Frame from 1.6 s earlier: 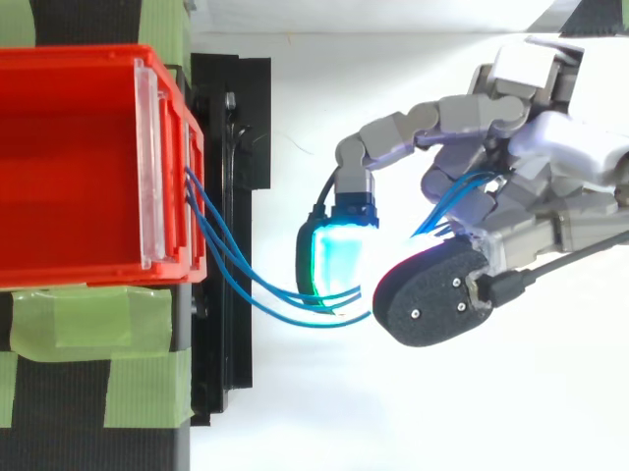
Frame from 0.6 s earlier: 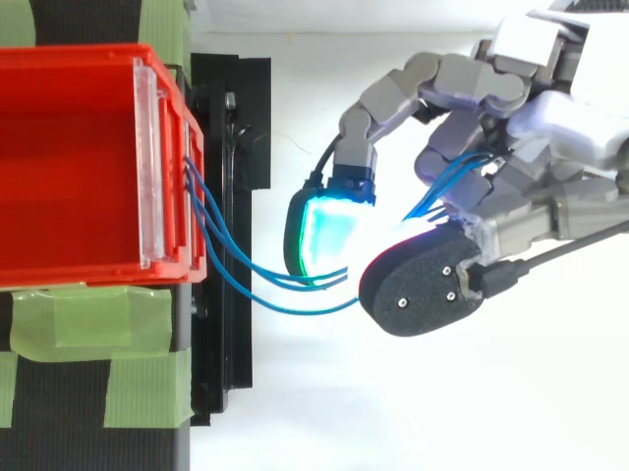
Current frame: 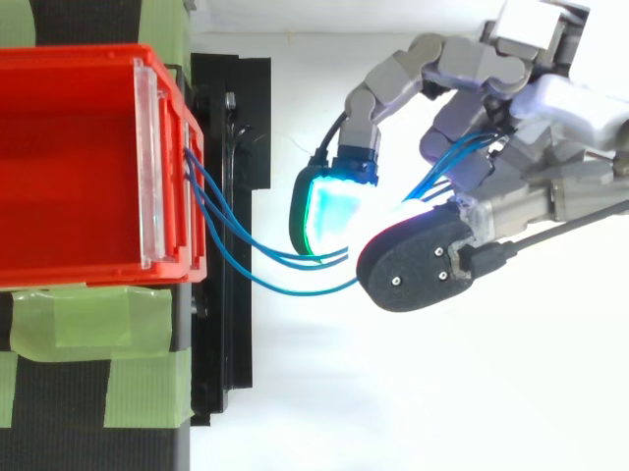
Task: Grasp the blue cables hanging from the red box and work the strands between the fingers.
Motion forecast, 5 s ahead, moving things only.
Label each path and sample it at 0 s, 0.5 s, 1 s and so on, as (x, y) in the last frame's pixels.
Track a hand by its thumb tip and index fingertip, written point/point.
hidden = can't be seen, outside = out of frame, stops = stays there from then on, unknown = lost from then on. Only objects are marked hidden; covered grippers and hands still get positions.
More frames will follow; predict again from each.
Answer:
blue cable bundle: (324, 234) (333, 248) (339, 258) (336, 248) (334, 241) (334, 241) (334, 236) (334, 234) (335, 233) (336, 235) (338, 239)
grey robot hand: (364, 283)/(320, 259) (373, 309)/(336, 280) (379, 327)/(346, 294) (369, 309)/(334, 282) (362, 296)/(328, 274) (363, 296)/(325, 275) (362, 290)/(323, 270) (360, 285)/(317, 264) (361, 286)/(313, 261) (377, 309)/(320, 267) (407, 327)/(333, 279)

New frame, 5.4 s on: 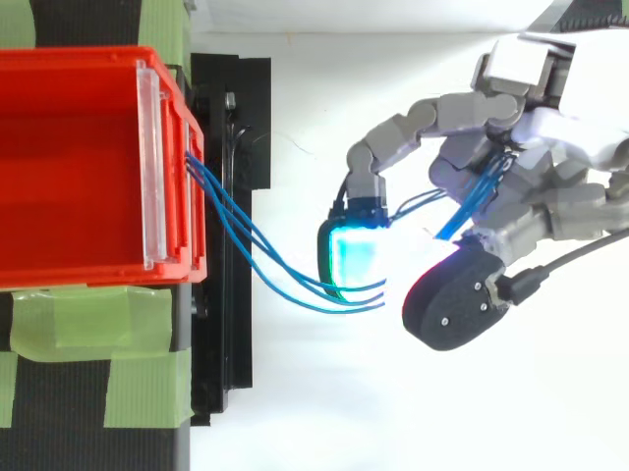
blue cable bundle: (341, 248) (340, 245) (340, 244) (339, 242) (338, 239) (337, 235) (337, 232) (336, 229) (336, 226) (336, 225) (337, 230)
grey robot hand: (413, 326)/(354, 300) (404, 317)/(351, 297) (396, 317)/(352, 295) (387, 318)/(353, 292) (378, 314)/(345, 287) (368, 308)/(338, 279) (365, 306)/(327, 272) (363, 304)/(315, 264) (362, 304)/(304, 256) (379, 322)/(302, 254) (407, 342)/(318, 267)

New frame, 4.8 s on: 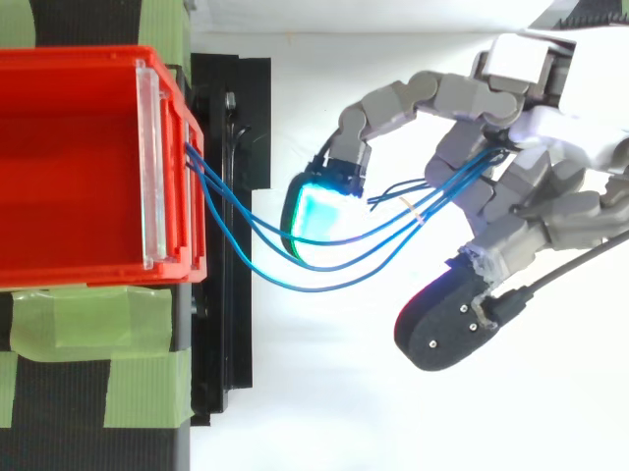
blue cable bundle: (336, 228) (337, 235) (336, 235) (335, 236) (334, 236) (333, 234) (333, 233) (332, 229) (330, 231) (328, 232) (328, 237)
grey robot hand: (405, 348)/(309, 258) (409, 333)/(331, 282) (394, 326)/(328, 282) (380, 319)/(325, 283) (368, 314)/(321, 282) (365, 312)/(314, 278) (360, 308)/(309, 273) (355, 302)/(287, 257) (351, 305)/(290, 265) (346, 310)/(279, 259) (343, 306)/(290, 281)

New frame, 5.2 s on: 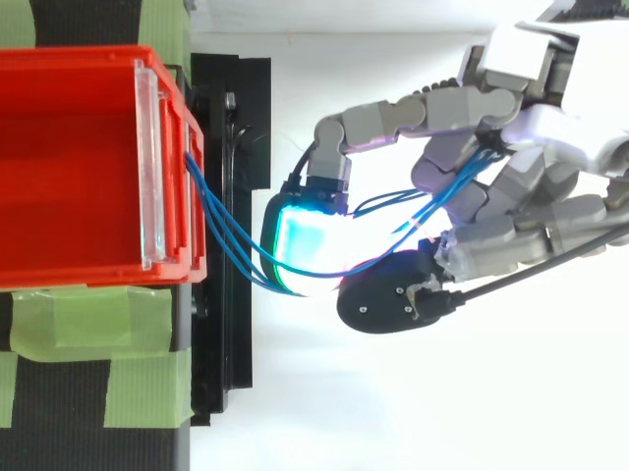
blue cable bundle: (327, 239) (327, 246) (324, 263) (324, 261) (325, 268) (326, 275) (326, 277) (326, 277) (326, 276) (325, 271) (324, 271)
grey robot hand: (342, 304)/(295, 289) (345, 314)/(298, 298) (359, 347)/(293, 320) (398, 383)/(284, 310) (408, 388)/(302, 324) (419, 392)/(320, 338) (406, 379)/(325, 342) (387, 360)/(328, 343) (374, 350)/(330, 342) (370, 350)/(330, 335) (364, 354)/(329, 332)

